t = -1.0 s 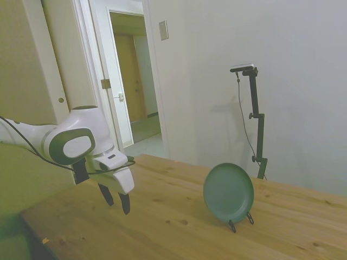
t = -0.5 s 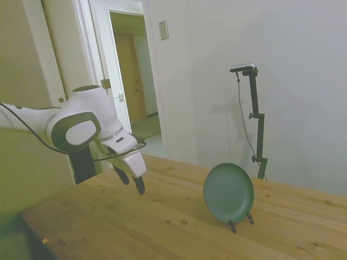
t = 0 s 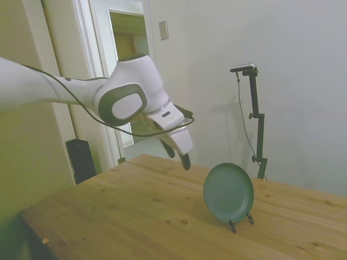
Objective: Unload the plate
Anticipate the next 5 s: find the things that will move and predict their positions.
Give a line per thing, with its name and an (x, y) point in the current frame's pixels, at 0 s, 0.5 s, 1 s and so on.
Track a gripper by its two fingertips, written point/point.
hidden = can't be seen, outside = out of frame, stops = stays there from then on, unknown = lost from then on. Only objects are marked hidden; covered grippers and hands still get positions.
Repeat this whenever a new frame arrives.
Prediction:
green plate: (228, 193) (228, 193) (228, 193) (228, 193) (228, 193) (228, 193) (228, 193) (228, 191) (225, 181) (202, 157) (177, 157)
gripper: (188, 168)/(174, 156) (200, 168)/(186, 155) (223, 173)/(209, 158) (219, 175)/(204, 162) (220, 178)/(204, 164) (217, 179)/(207, 170) (215, 177)/(210, 173) (213, 173)/(213, 173) (214, 164)/(214, 164) (194, 138)/(194, 138) (156, 135)/(156, 135)

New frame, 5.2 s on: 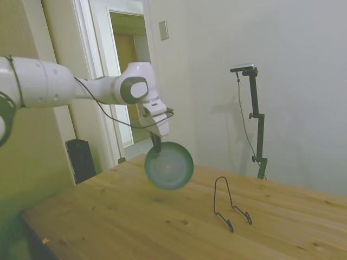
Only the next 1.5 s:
green plate: (169, 166) (180, 197) (181, 197) (183, 198)
gripper: (160, 152)/(160, 152) (169, 182)/(169, 182) (173, 185)/(173, 185) (169, 175)/(168, 174)

